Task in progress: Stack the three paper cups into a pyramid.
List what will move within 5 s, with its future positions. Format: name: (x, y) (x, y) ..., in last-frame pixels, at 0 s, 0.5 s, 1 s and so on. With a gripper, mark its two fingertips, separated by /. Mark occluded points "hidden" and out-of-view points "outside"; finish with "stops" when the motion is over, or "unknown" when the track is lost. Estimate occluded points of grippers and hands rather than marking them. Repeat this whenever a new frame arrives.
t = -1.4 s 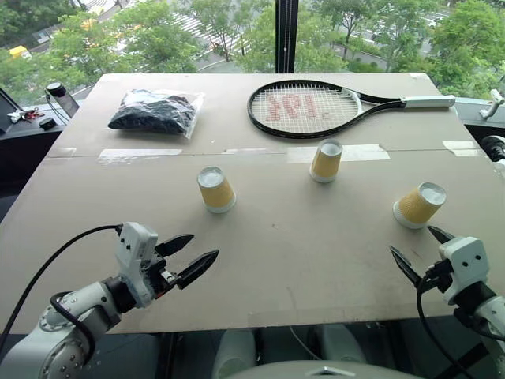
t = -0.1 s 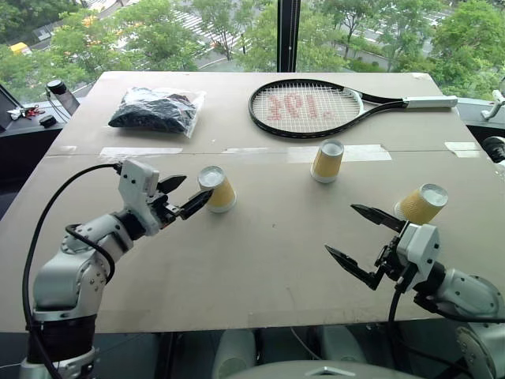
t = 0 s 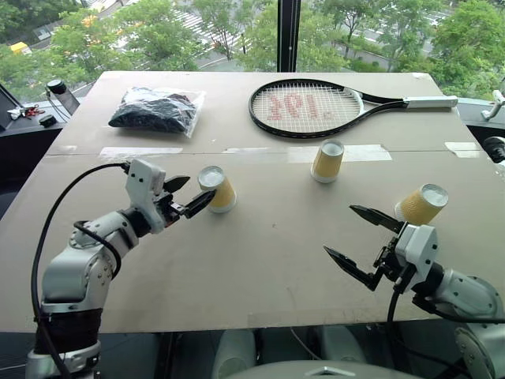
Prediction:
yellow paper cup: (216, 190) (238, 189) (260, 188) (278, 187) (281, 188) (284, 191) (286, 193) (286, 193) (286, 193) (283, 195) (280, 195)
left gripper: (190, 177)/(217, 189) (219, 174)/(242, 188) (249, 171)/(267, 186) (273, 169)/(288, 186) (276, 170)/(292, 187) (280, 174)/(295, 190) (282, 175)/(296, 192) (281, 175)/(296, 192) (282, 172)/(298, 196) (263, 176)/(279, 200) (227, 188)/(244, 215)
right gripper: (324, 246)/(349, 206) (327, 252)/(356, 215) (331, 258)/(362, 223) (334, 262)/(368, 231) (335, 263)/(370, 231) (352, 254)/(383, 220) (377, 248)/(402, 209) (392, 249)/(414, 207) (396, 250)/(418, 208) (366, 221)/(395, 188) (328, 166)/(353, 154)

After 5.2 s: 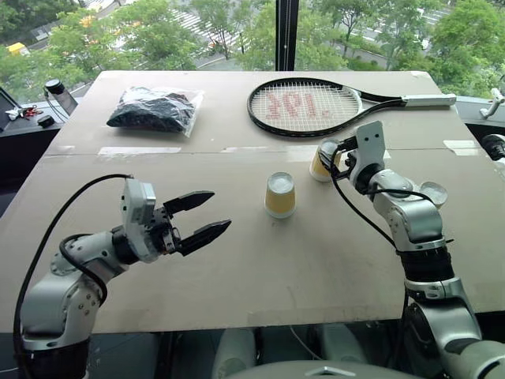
yellow paper cup: (325, 160) (335, 169) (337, 179) (312, 196) (312, 201) (308, 197) stops
left gripper: (215, 193)/(232, 221) (201, 198)/(217, 229) (189, 203)/(201, 236) (181, 205)/(184, 242) (181, 207)/(185, 243) (184, 207)/(188, 244) (205, 209)/(205, 250) (227, 207)/(221, 252) (229, 209)/(223, 255) stops
right gripper: (318, 152)/(339, 144) (326, 163)/(348, 149) (328, 177)/(349, 156) (302, 197)/(322, 174) (302, 202)/(320, 179) (296, 199)/(317, 174) (327, 197)/(353, 167) (402, 187)/(443, 176) (413, 188)/(442, 183) (403, 189)/(439, 185) (411, 189)/(436, 186)

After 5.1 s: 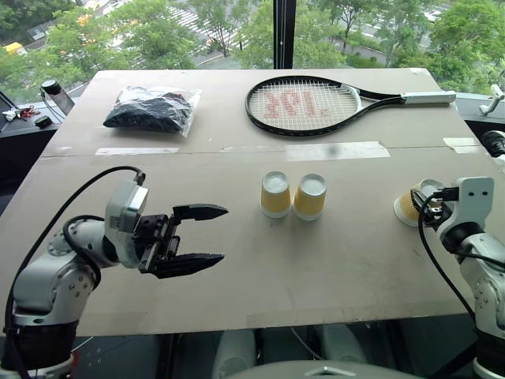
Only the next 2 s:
yellow paper cup: (420, 203) (355, 167) (310, 151) (297, 162) (295, 167)
left gripper: (229, 212)/(225, 256) (197, 213)/(200, 251) (173, 213)/(181, 248) (164, 213)/(174, 249) (164, 212)/(174, 246)
right gripper: (410, 189)/(435, 186) (344, 159)/(369, 140) (297, 146)/(322, 119) (282, 160)/(306, 133) (276, 172)/(300, 136)

